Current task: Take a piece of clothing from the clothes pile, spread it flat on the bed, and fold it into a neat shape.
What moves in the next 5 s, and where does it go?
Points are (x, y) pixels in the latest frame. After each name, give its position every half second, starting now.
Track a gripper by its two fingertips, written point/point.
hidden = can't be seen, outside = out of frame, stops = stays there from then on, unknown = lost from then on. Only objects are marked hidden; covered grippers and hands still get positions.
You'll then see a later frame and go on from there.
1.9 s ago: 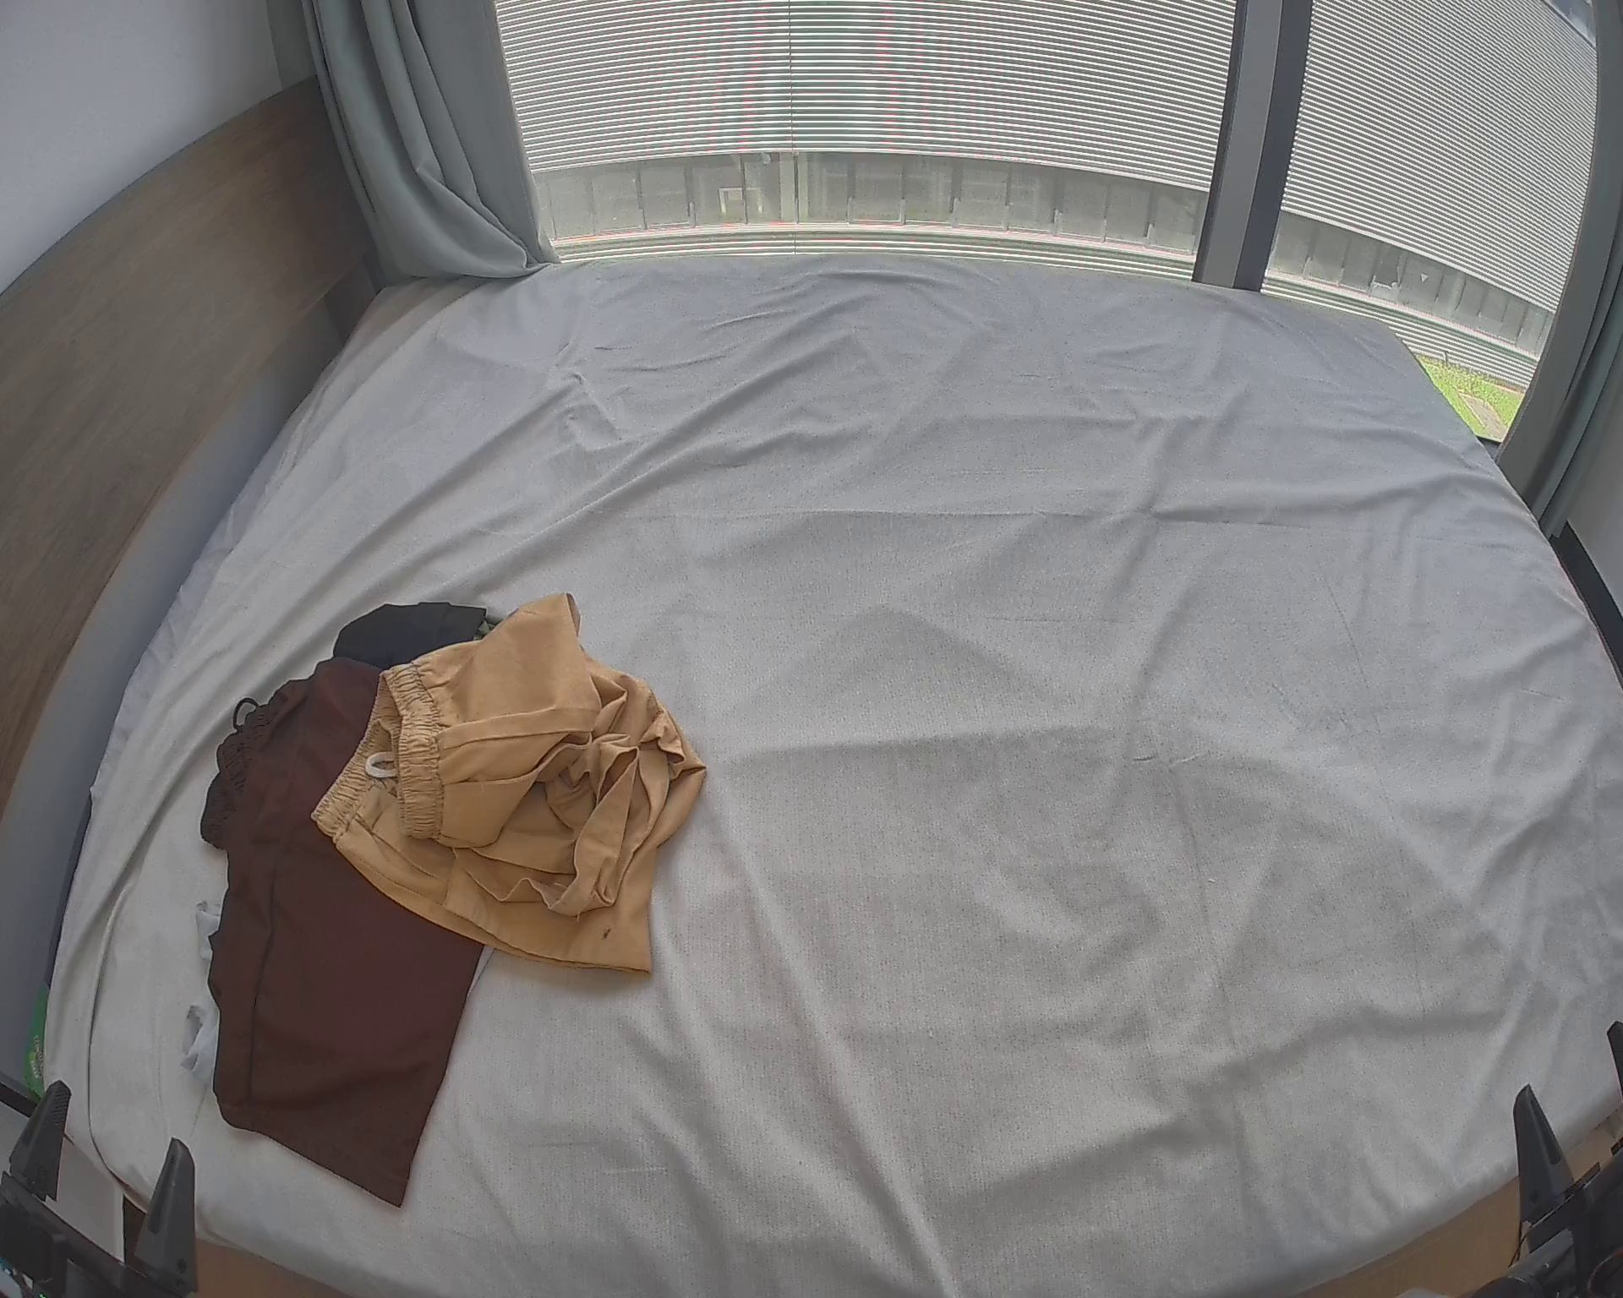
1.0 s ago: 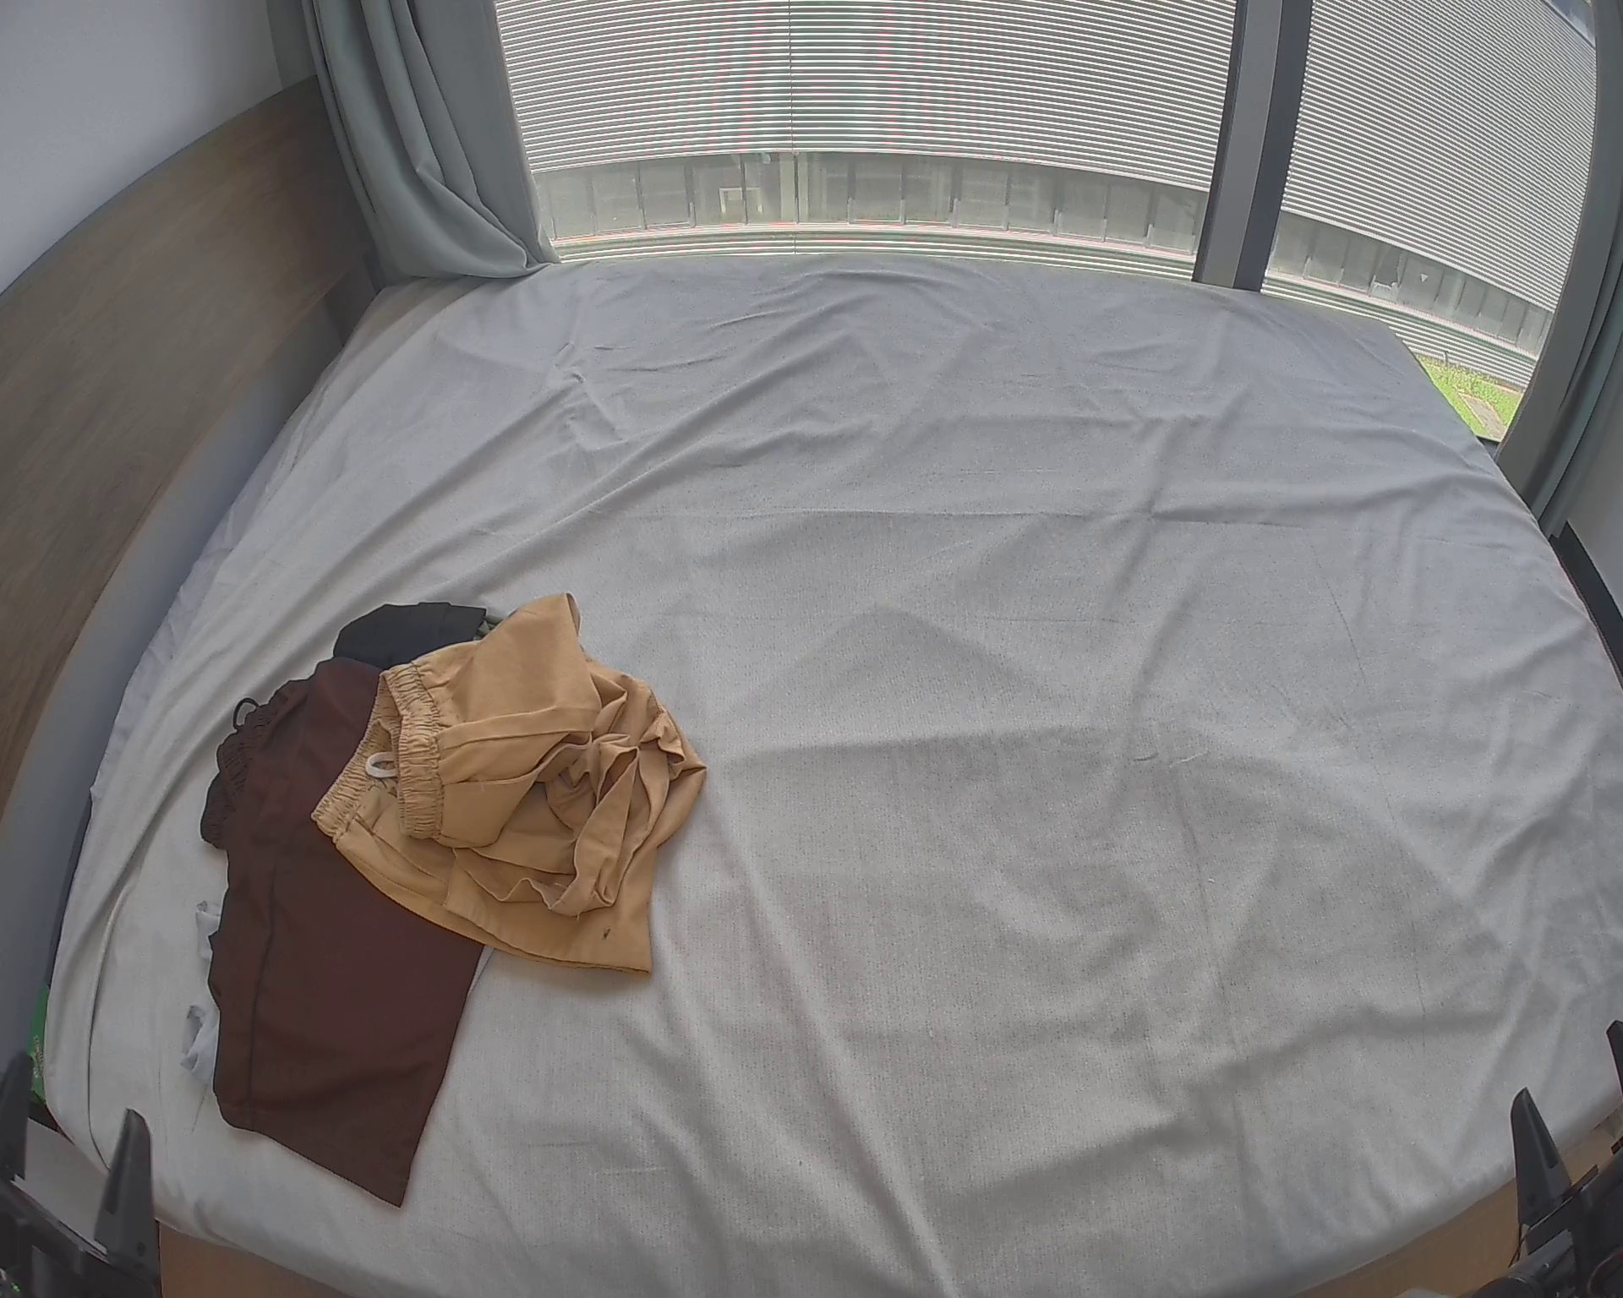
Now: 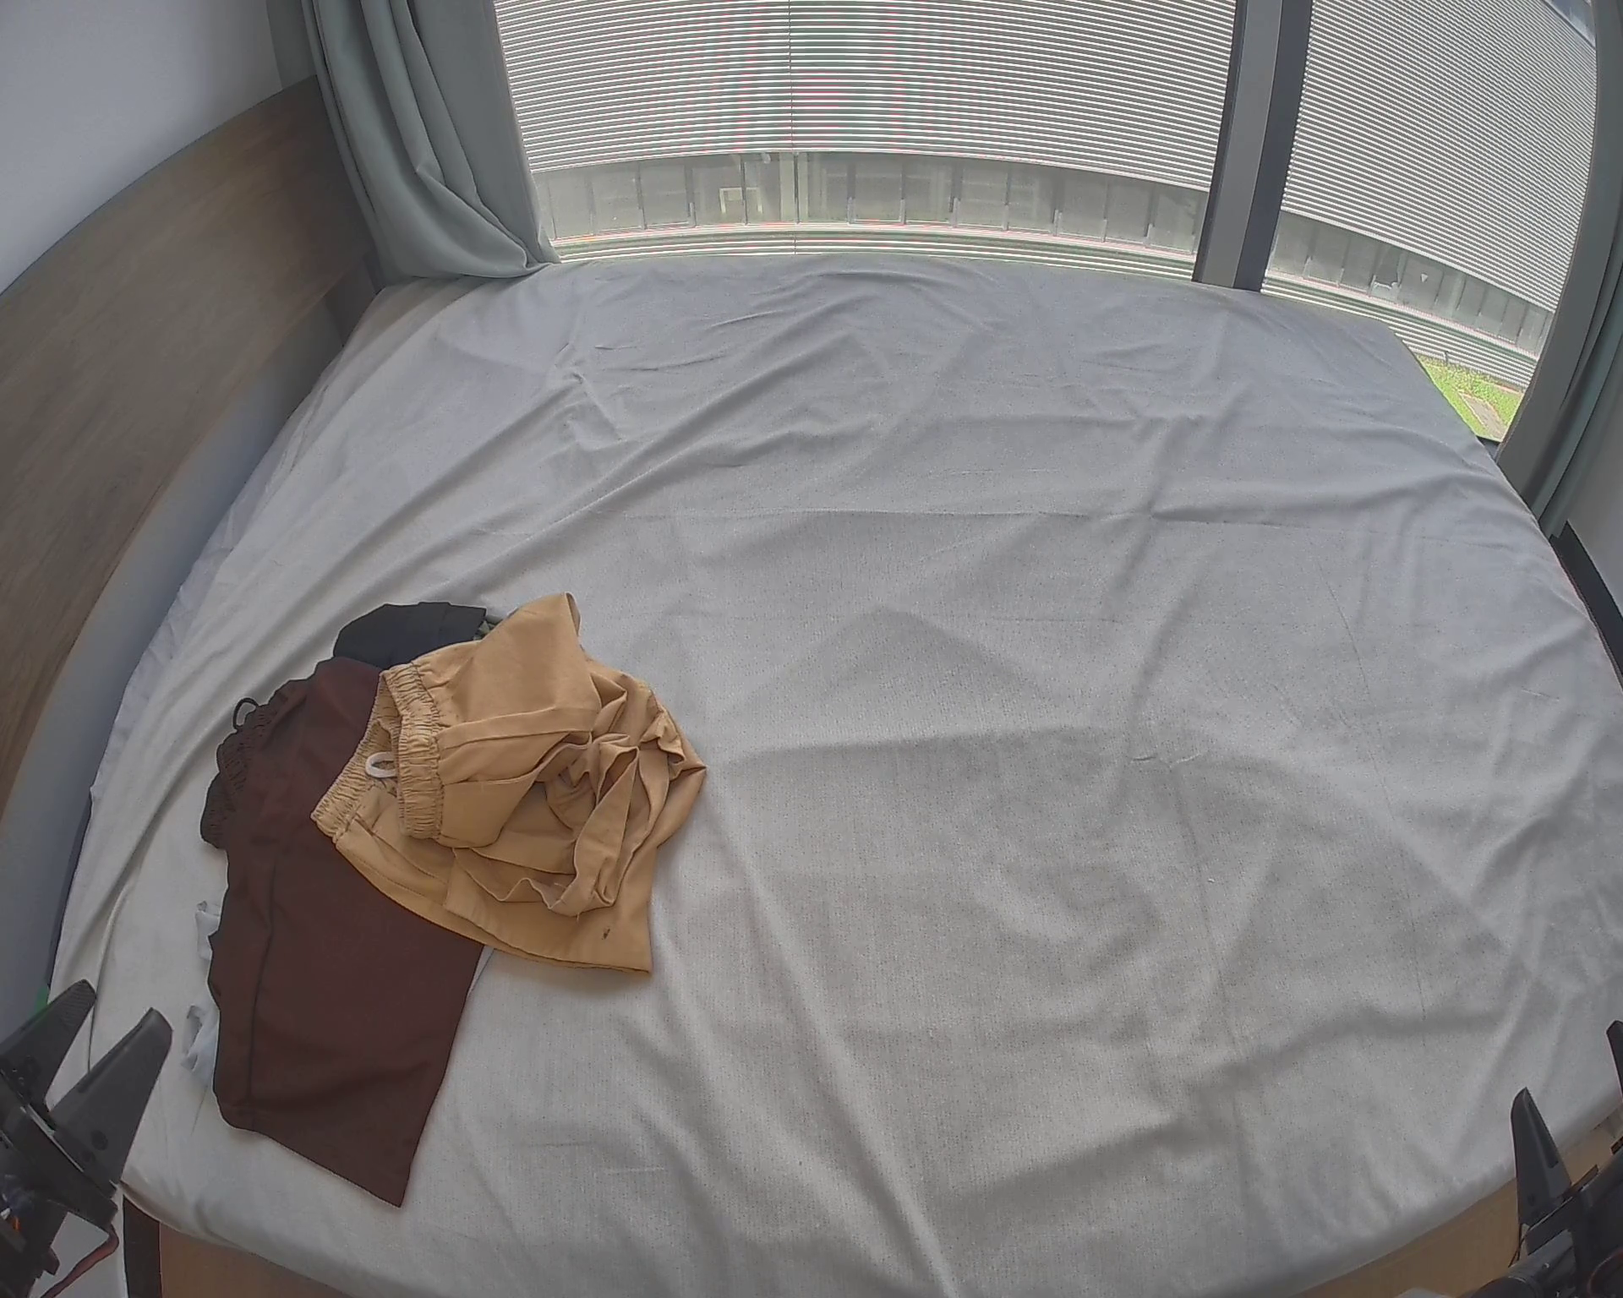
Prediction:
robot's left gripper: (91, 988)/(159, 1020) (145, 901)/(219, 908) (204, 867)/(287, 865) (236, 855)/(313, 867) (271, 841)/(345, 850) (310, 800)/(377, 804) (334, 784)/(393, 784) (357, 784)/(414, 780) (399, 769)/(456, 765) (439, 768)/(498, 768) (465, 766)/(525, 768)

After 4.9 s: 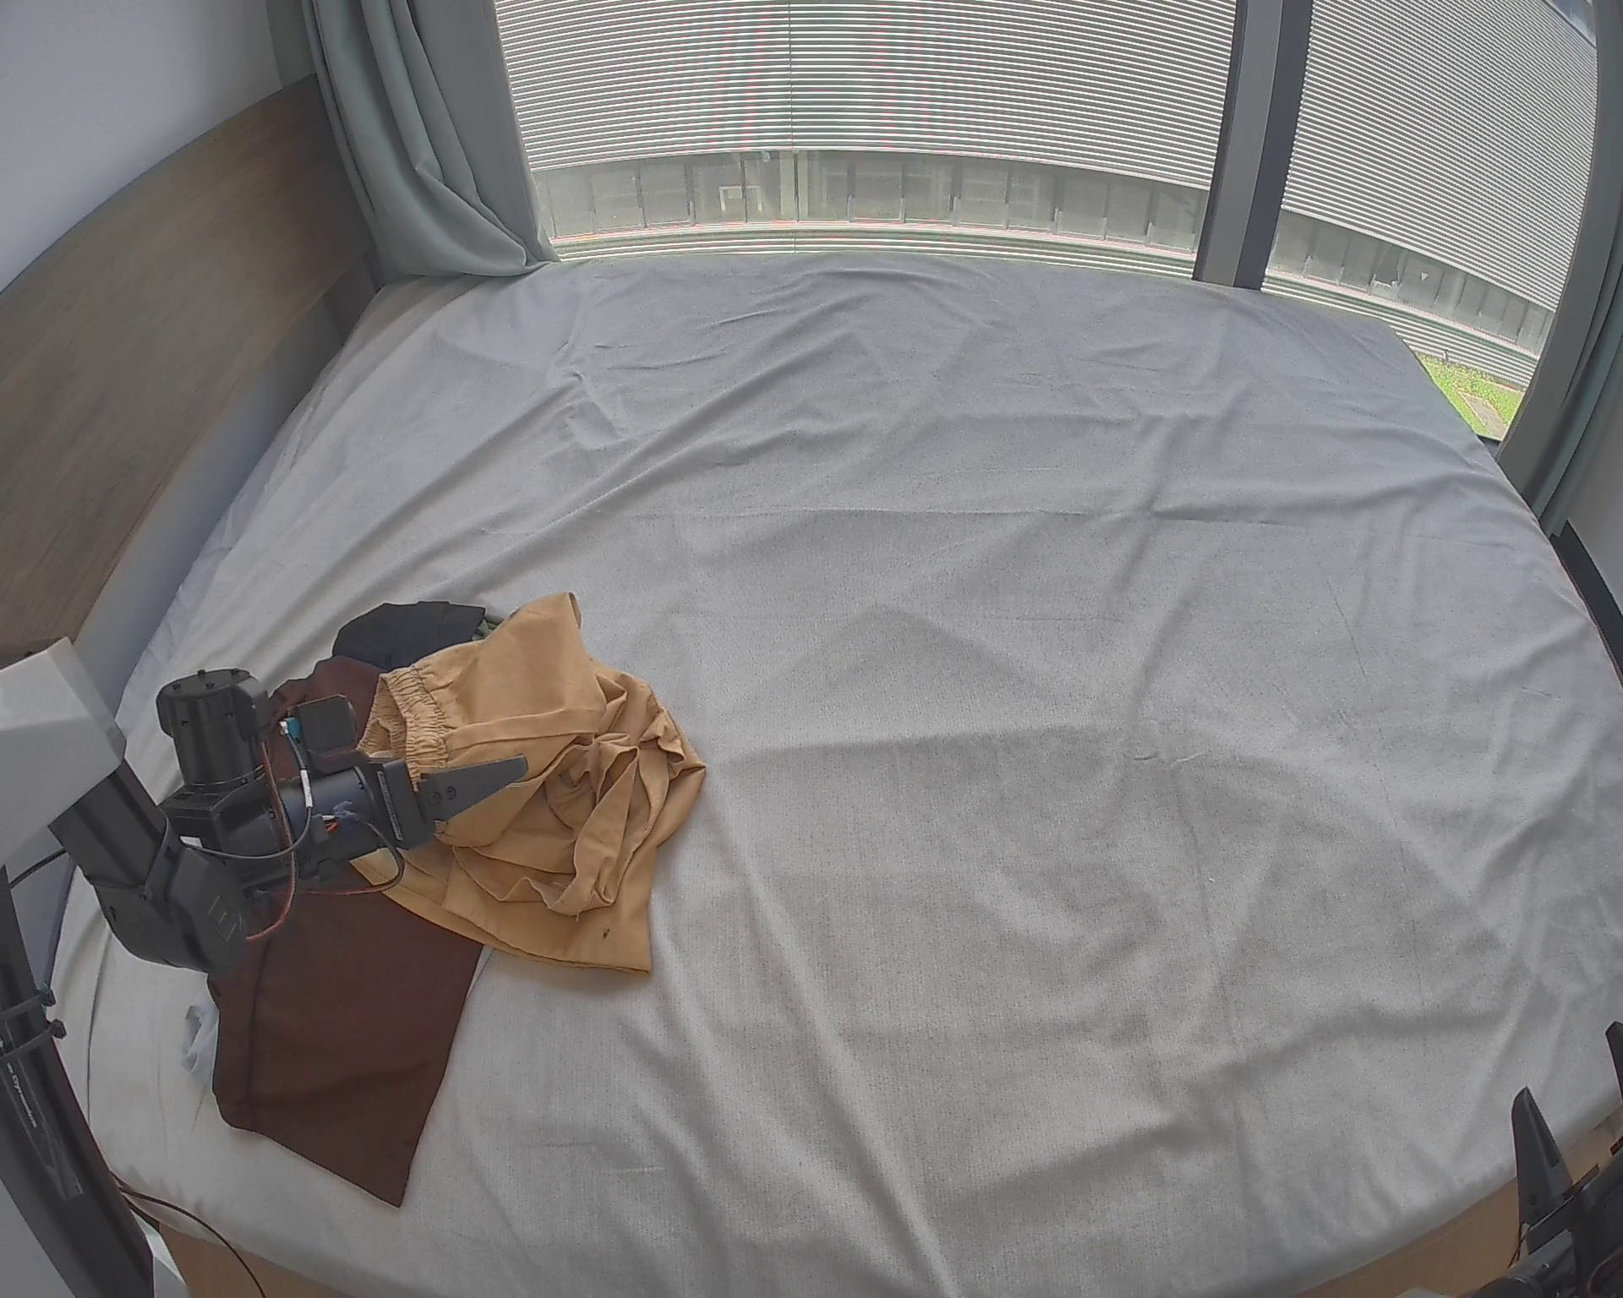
tan drawstring shorts: (525, 788) (527, 788) (529, 788) (530, 788) (534, 787) (540, 784) (558, 785) (641, 802) (761, 829) (882, 856) (971, 880)
robot's left gripper: (463, 766)/(523, 767) (486, 770)/(499, 770) (480, 771)/(483, 771) (453, 727)/(457, 727) (473, 688)/(478, 688) (507, 663)/(513, 662) (560, 636)/(565, 633) (645, 600)/(651, 595) (788, 605)/(794, 599) (989, 609)/(998, 604) (1174, 683)/(1183, 678)

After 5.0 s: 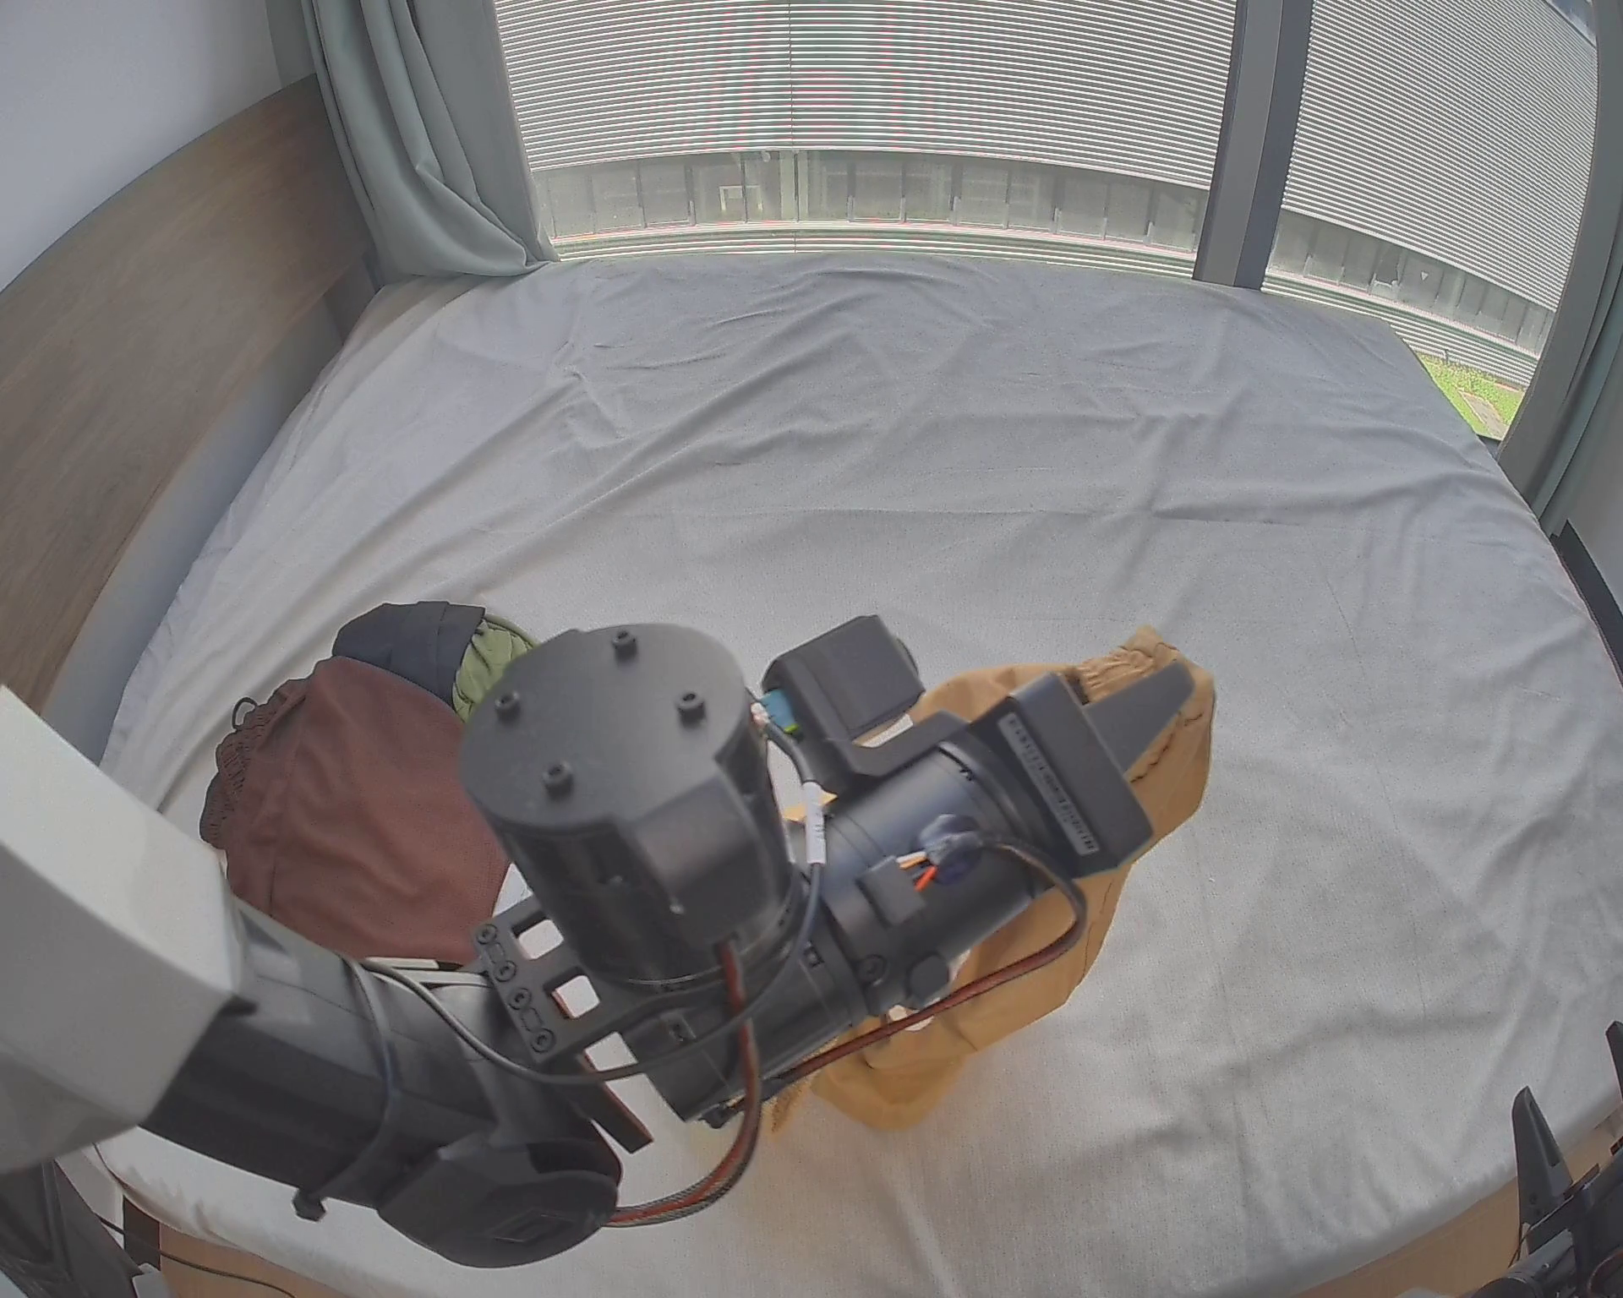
tan drawstring shorts: (971, 880) (1078, 905) (1258, 791) (1037, 859) (982, 883) (936, 905) (922, 913) (904, 913) (890, 913) stops
robot's left gripper: (1174, 683)/(1183, 678) (1377, 554)/(1386, 547) (1421, 243)/(1427, 230) (1067, 592)/(1072, 586) (935, 730)/(940, 727) (786, 726)/(791, 723) (644, 749)/(649, 747) (603, 771)/(607, 769) (566, 771)/(570, 770) stops
robot's right gripper: (1524, 1090)/(1612, 1026) (1524, 1090)/(1612, 1026) (1524, 1090)/(1612, 1026) (1524, 1090)/(1612, 1026) (1524, 1090)/(1612, 1026) (1525, 1090)/(1612, 1026) (1524, 1090)/(1612, 1026) (1524, 1091)/(1611, 1027) (1523, 1091)/(1611, 1026) (1604, 1014)/outside (1540, 955)/(1605, 906)

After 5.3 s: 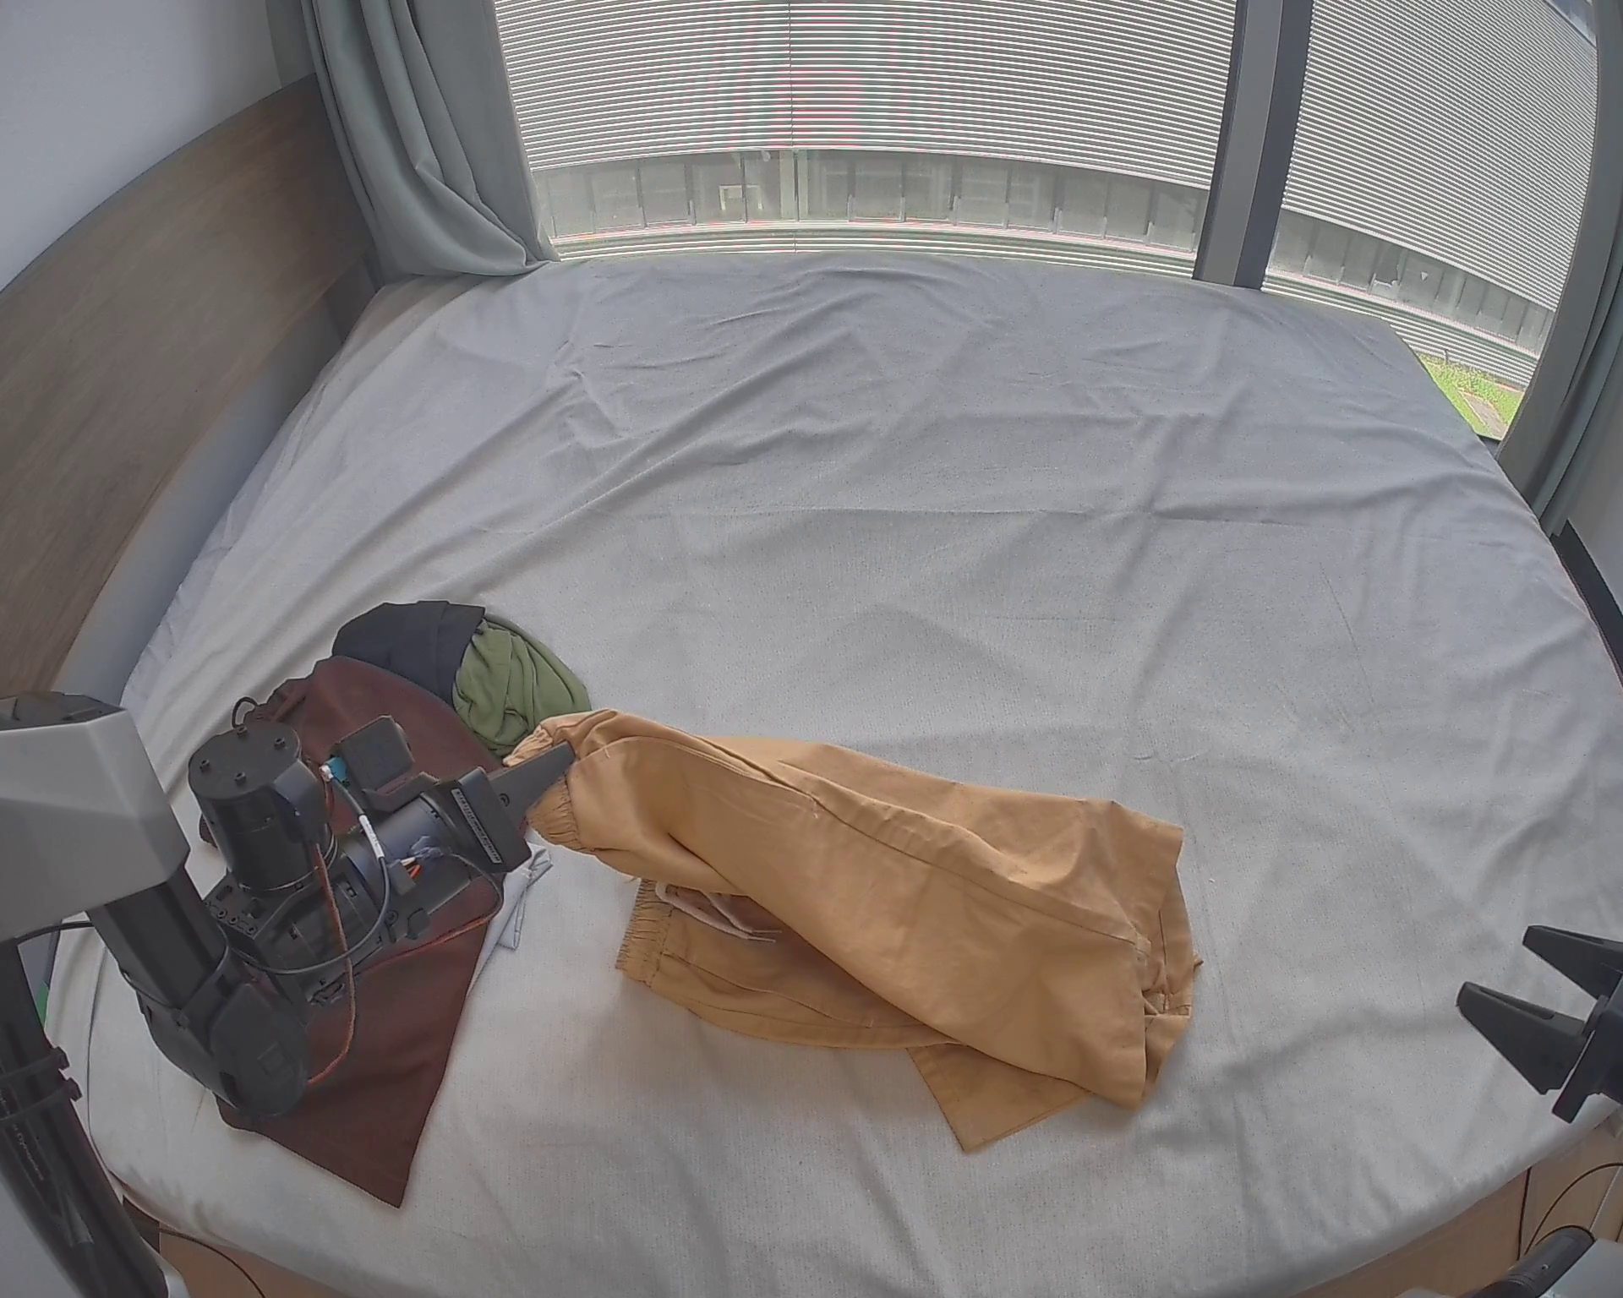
robot's right gripper: (1467, 986)/(1530, 929) (1397, 946)/(1455, 895) (1334, 897)/(1390, 858) (1251, 896)/(1308, 873) (1193, 893)/(1248, 890) (1140, 917)/(1195, 923) (1106, 931)/(1161, 938) (1081, 948)/(1134, 957) (1072, 939)/(1121, 955) (1125, 917)/(1154, 931) (1107, 938)/(1133, 947)

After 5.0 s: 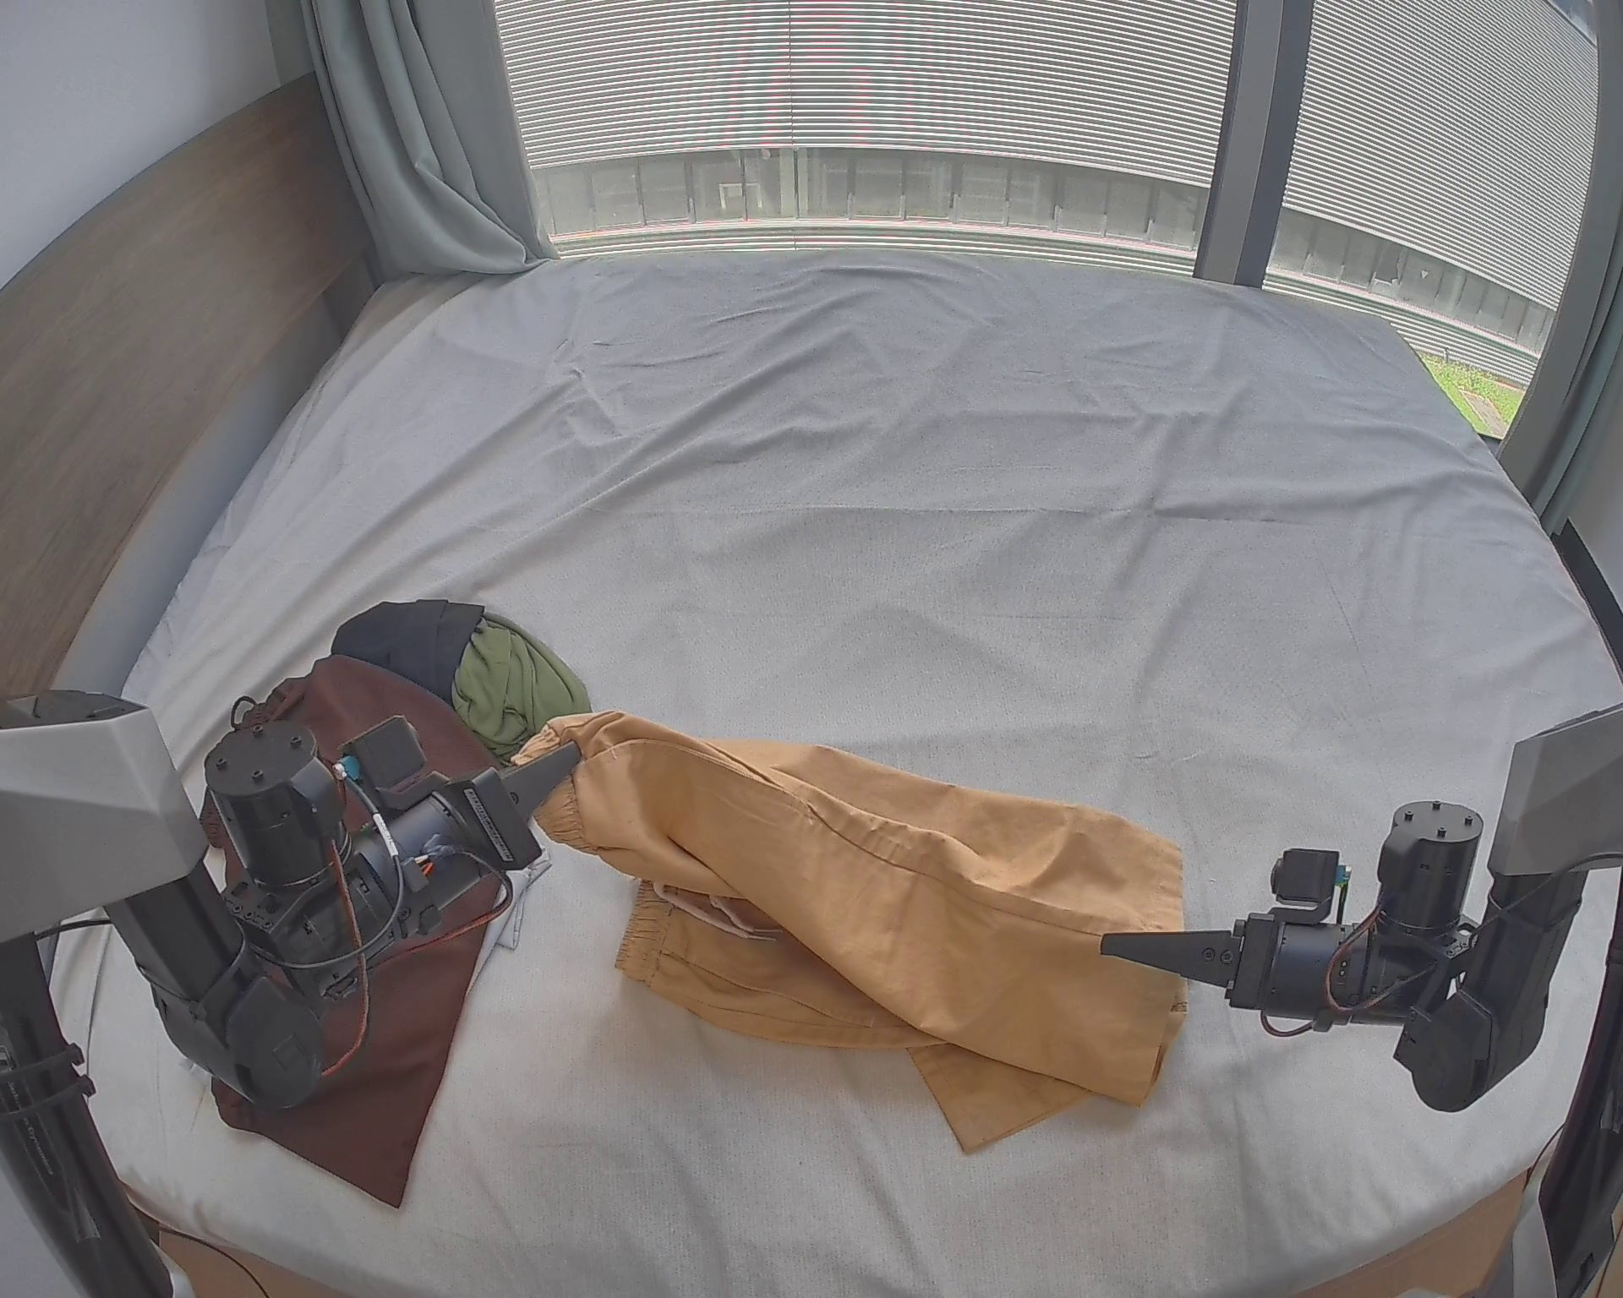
tan drawstring shorts: (888, 910) (890, 913) (892, 913) (892, 913) (890, 913) (892, 912) (886, 895) (856, 863) (842, 846) (838, 834) (846, 828)
robot's left gripper: (570, 755)/(575, 754) (574, 762)/(579, 761) (577, 765)/(582, 764) (577, 765)/(581, 764) (578, 764)/(582, 763) (578, 763)/(583, 761) (570, 736)/(575, 735) (512, 667)/(516, 666) (455, 655)/(459, 655) (448, 659)/(452, 659) (465, 665)/(468, 665)
robot's right gripper: (1105, 939)/(1131, 948) (1138, 915)/(1141, 917) (1143, 897)/(1144, 898) (1080, 918)/(1103, 923) (1065, 924)/(1089, 927) (1079, 926)/(1080, 926) (1101, 885)/(1102, 884) (1143, 813)/(1144, 813) (1170, 766)/(1170, 765) (1199, 720)/(1199, 719) (1218, 694)/(1219, 693)

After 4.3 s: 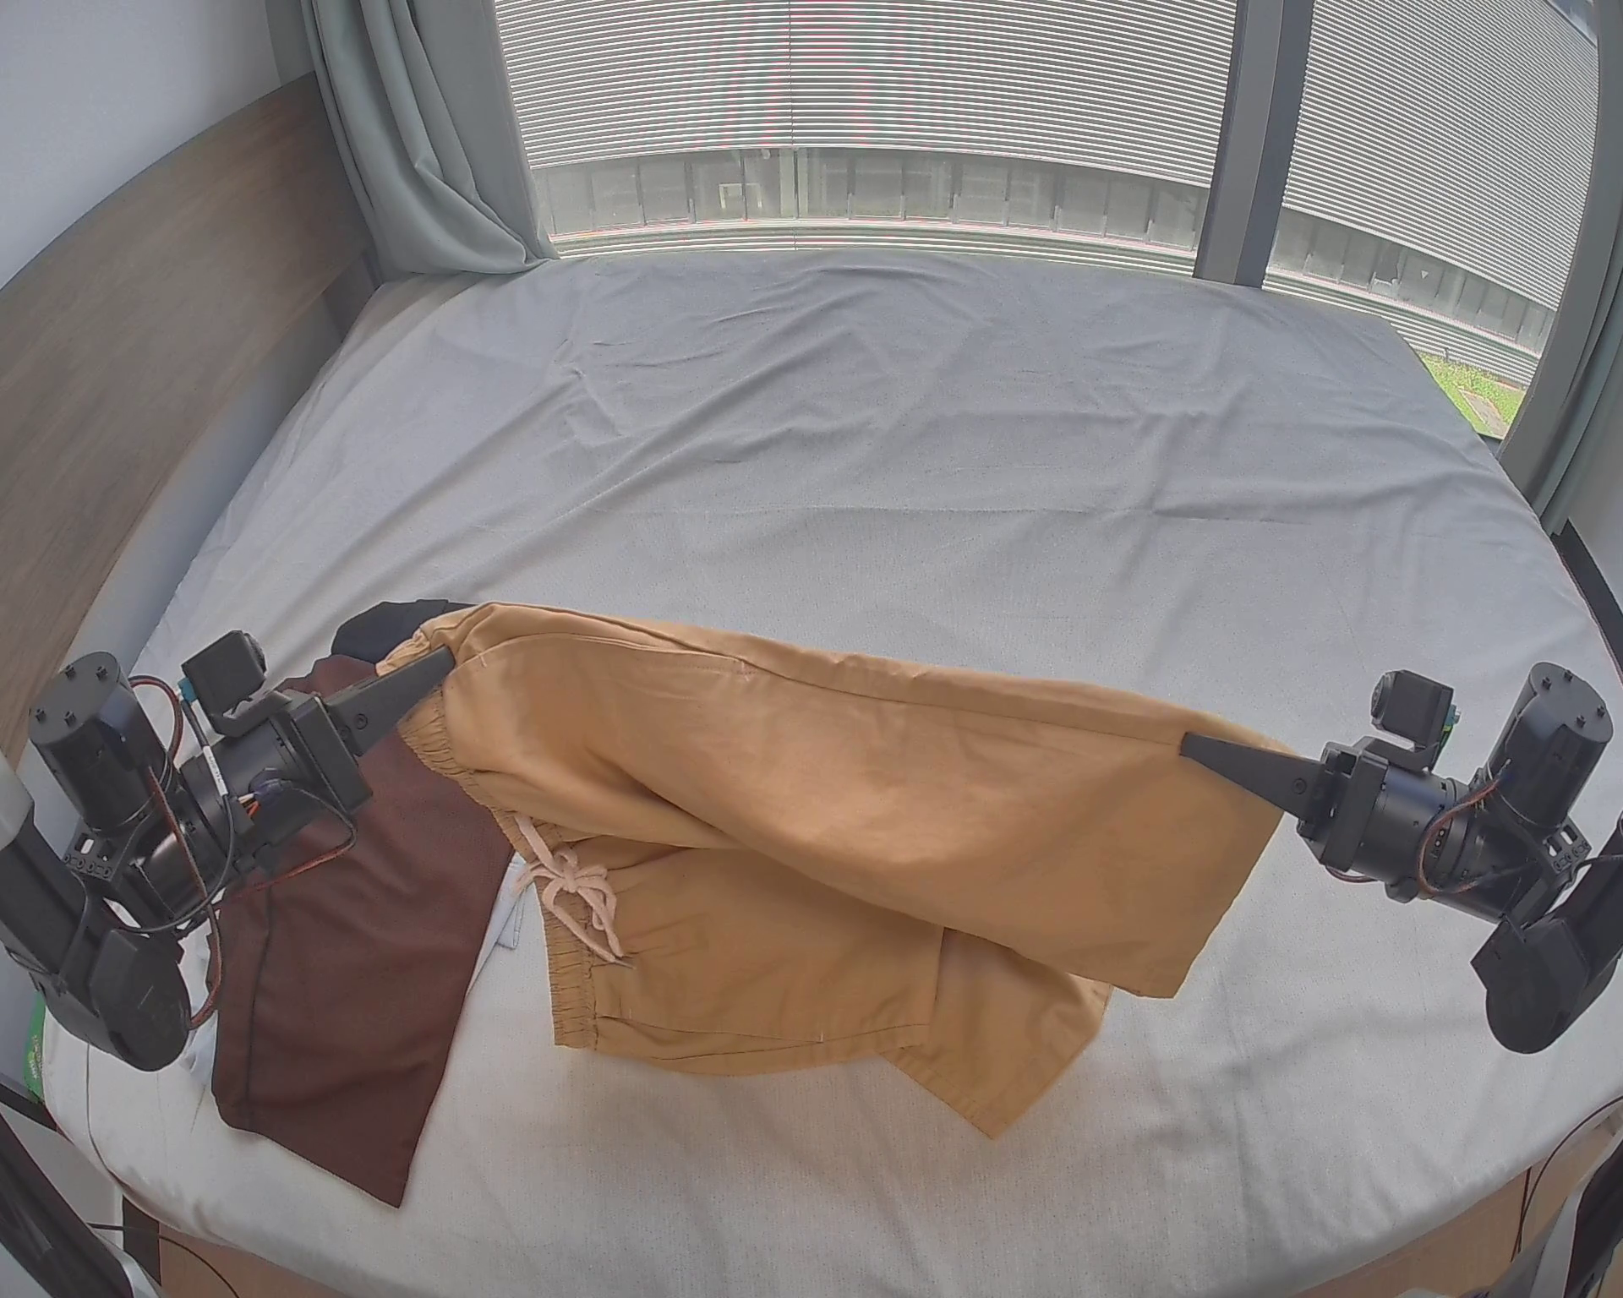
tan drawstring shorts: (834, 837) (842, 831) (850, 825) (855, 821) (857, 819) (857, 819) (857, 814) (853, 808) (847, 804) stops
robot's left gripper: (443, 660)/(446, 660) (457, 664)/(460, 664) (470, 669)/(474, 669) (475, 678)/(478, 678) (474, 675)/(478, 675) (473, 671)/(476, 671) (476, 660)/(480, 660) (489, 637)/(493, 637) (518, 638)/(522, 638) (529, 613)/(533, 613) (542, 599)/(546, 598)
robot's right gripper: (1187, 739)/(1187, 739) (1212, 703)/(1212, 702) (1225, 684)/(1225, 684) (1243, 663)/(1243, 663) (1251, 657)/(1252, 657) (1254, 656)/(1254, 657) (1248, 653)/(1249, 653) (1213, 614)/(1214, 614) (1183, 594)/(1184, 594) (1151, 561)/(1152, 561) (1129, 565)/(1130, 565)

